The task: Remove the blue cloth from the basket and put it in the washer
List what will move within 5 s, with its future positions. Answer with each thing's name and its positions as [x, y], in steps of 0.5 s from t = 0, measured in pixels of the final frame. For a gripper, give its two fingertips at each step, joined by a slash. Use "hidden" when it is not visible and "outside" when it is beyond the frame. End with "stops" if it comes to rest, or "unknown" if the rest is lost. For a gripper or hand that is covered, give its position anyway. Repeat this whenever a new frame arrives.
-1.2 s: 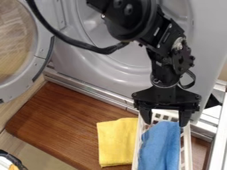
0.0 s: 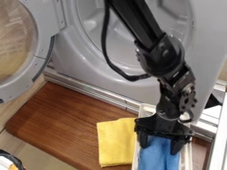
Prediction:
blue cloth: [159, 153] [159, 154] [159, 153] [160, 141] [147, 113] [132, 86] [126, 68] [131, 61] [132, 58] [130, 60] [128, 61]
black robot gripper: [144, 148]/[173, 154] [151, 149]/[164, 152] [154, 149]/[163, 151] [155, 135]/[165, 137] [140, 107]/[150, 108] [123, 80]/[133, 80] [117, 62]/[126, 63] [123, 57]/[133, 58] [122, 56]/[134, 56] [115, 60]/[140, 59] [107, 62]/[135, 59]

